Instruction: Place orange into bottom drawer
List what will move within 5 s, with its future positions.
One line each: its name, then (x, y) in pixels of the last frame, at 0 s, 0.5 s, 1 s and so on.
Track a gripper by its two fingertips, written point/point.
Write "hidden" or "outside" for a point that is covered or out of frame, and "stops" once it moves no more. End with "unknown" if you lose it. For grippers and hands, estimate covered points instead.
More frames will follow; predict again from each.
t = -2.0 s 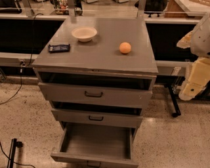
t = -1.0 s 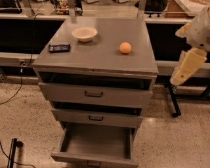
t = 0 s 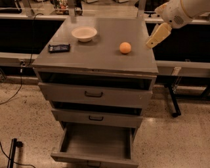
robot gripper: (147, 47)/(156, 11) (144, 48)/(154, 11) (133, 50)/(147, 16) (126, 50)/(142, 20) (119, 50)/(136, 23) (114, 51)/(131, 26) (113, 51)/(130, 29) (113, 54)/(129, 32) (114, 56)/(130, 36) (115, 54)/(125, 40) (116, 50)/(120, 43)

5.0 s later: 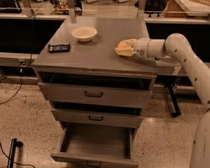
orange: (123, 48) (124, 42) (127, 34) (125, 39) (119, 50) (115, 65) (114, 74) (112, 83) (112, 92) (113, 99) (116, 115)
robot gripper: (116, 50)/(120, 43) (116, 44)/(120, 36) (118, 37)/(123, 28) (116, 42)/(121, 32) (110, 53)/(115, 44) (106, 69)/(110, 58) (106, 79)/(109, 68) (104, 87)/(106, 77) (106, 97)/(107, 86) (106, 104)/(107, 94) (111, 120)/(111, 110)

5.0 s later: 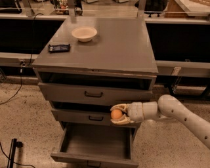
orange: (116, 115) (115, 117) (110, 124) (109, 131) (108, 133) (108, 135) (110, 136) (110, 136) (110, 138) (109, 139) (107, 139)
robot gripper: (111, 120)/(111, 110) (110, 123)/(110, 112) (105, 130)/(105, 120) (104, 136)/(105, 126) (104, 138)/(105, 128) (103, 139)/(104, 130) (105, 140)/(106, 131) (105, 140)/(107, 132) (106, 142)/(107, 134) (105, 143)/(106, 134) (103, 143)/(104, 135)

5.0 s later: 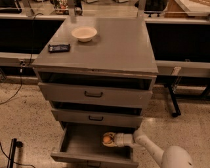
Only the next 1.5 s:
orange: (107, 139) (106, 140) (105, 143) (105, 146)
robot gripper: (103, 143)/(104, 135) (102, 144)/(102, 136) (102, 149)/(104, 132) (103, 154)/(106, 128)

